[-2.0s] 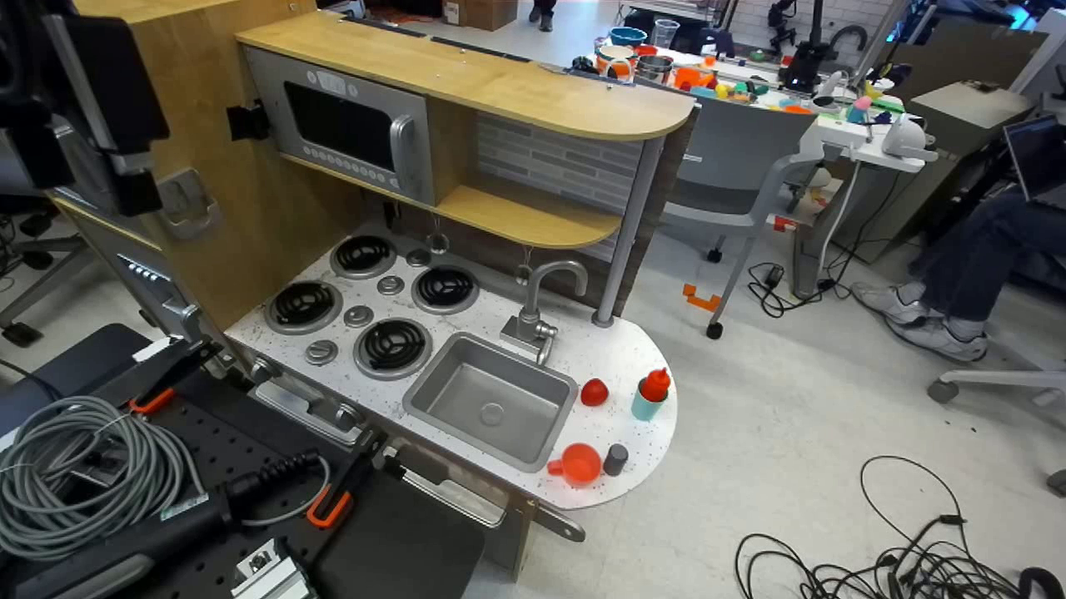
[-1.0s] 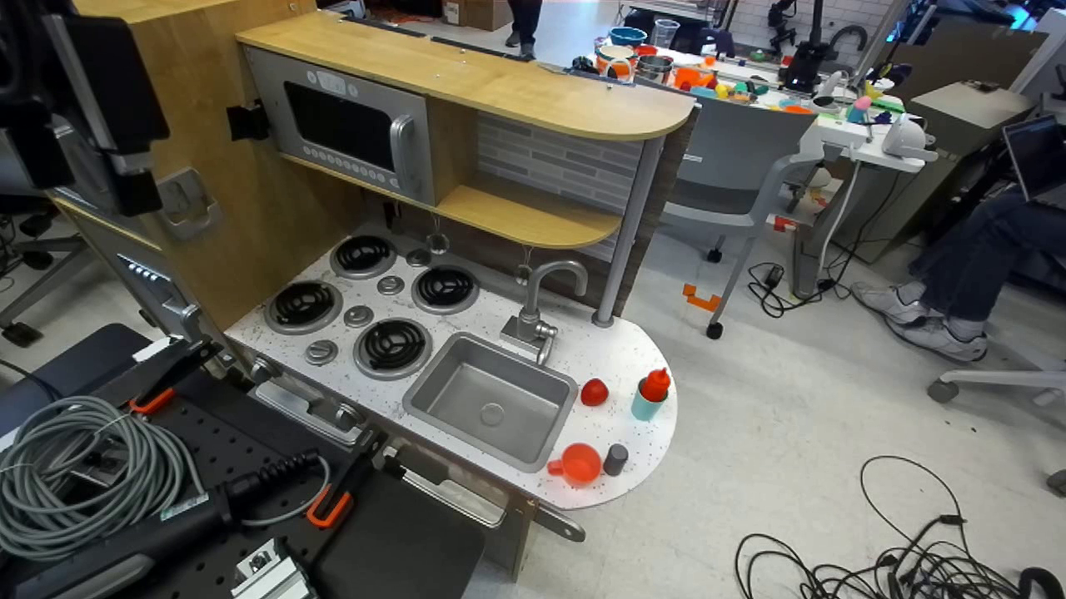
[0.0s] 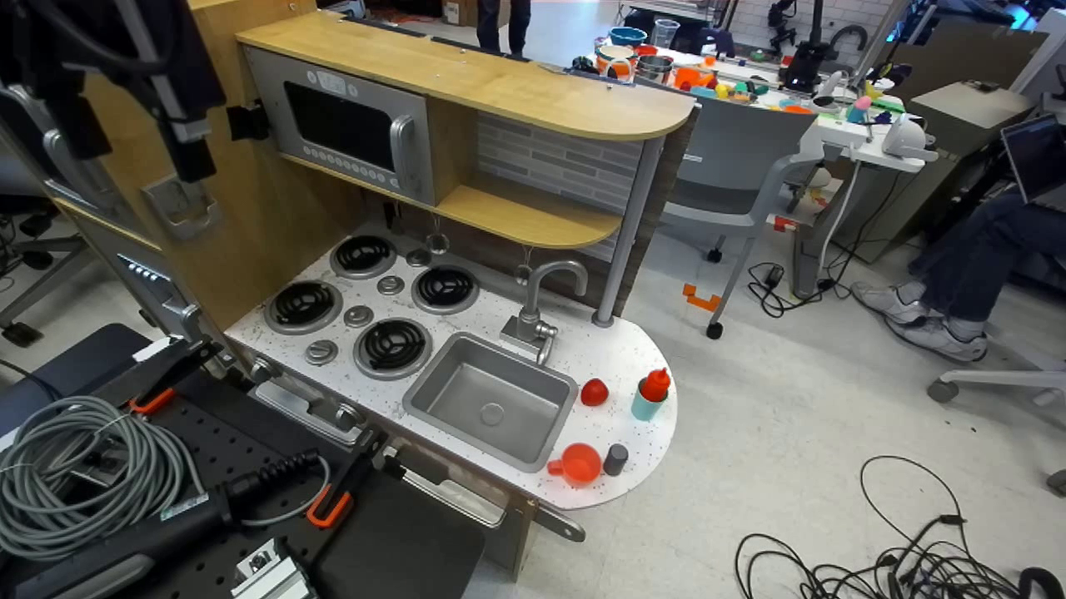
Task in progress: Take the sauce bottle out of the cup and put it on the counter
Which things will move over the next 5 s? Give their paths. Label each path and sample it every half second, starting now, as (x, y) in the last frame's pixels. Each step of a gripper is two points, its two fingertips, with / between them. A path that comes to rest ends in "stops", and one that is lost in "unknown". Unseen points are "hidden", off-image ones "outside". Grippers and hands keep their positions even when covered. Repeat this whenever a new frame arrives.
gripper: (197, 179)/(100, 161) (337, 138)/(223, 118) (486, 211)/(379, 187) (585, 328)/(492, 299) (672, 432)/(584, 390) (746, 459)/(659, 410) (765, 435)/(689, 388) (730, 416)/(666, 377) (713, 410)/(654, 376) (701, 408)/(644, 378) (701, 401)/(645, 371)

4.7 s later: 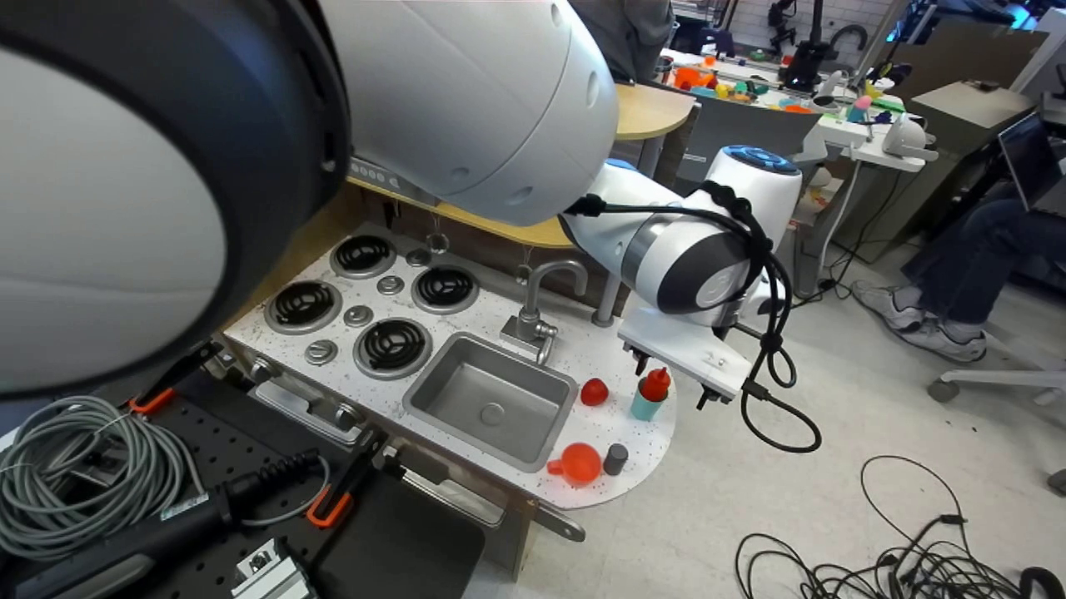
red sauce bottle: (653, 393) (653, 393) (655, 389) (659, 381) (663, 373) (681, 362) (675, 376) (652, 411) (632, 418) (620, 416) (611, 416)
gripper: (700, 405)/(643, 375) (703, 399)/(647, 369) (696, 393)/(641, 367) (672, 387)/(644, 374) (677, 375)/(656, 366) (707, 349)/(683, 341) (701, 365)/(676, 355) (674, 407)/(650, 397) (650, 416)/(627, 409) (637, 411)/(614, 405) (628, 410)/(606, 405)

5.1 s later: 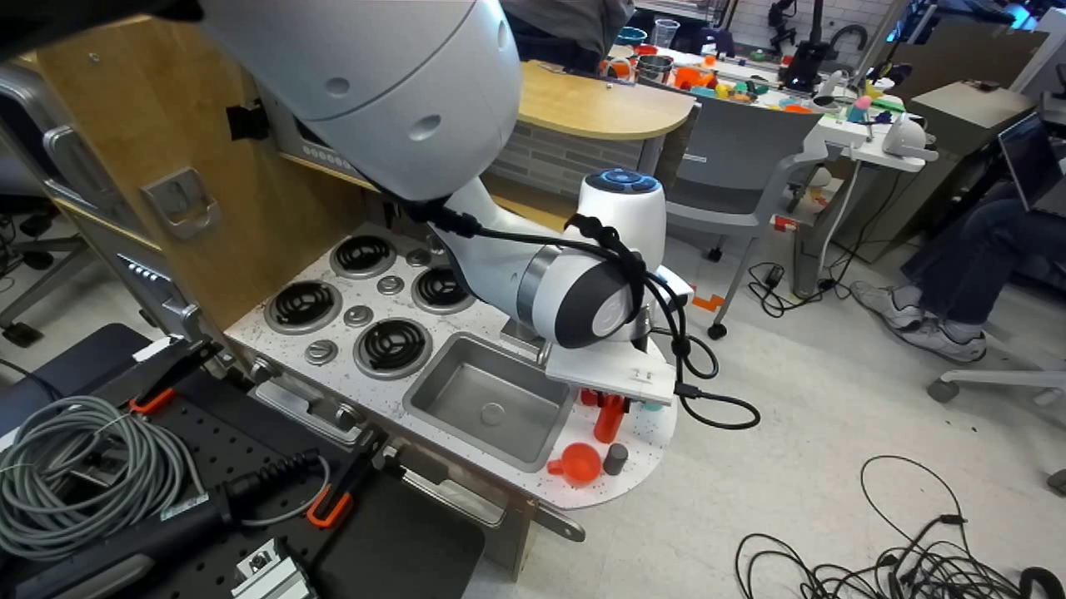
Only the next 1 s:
gripper: (627, 408)/(605, 404) (620, 397)/(592, 392) (643, 387)/(583, 379)

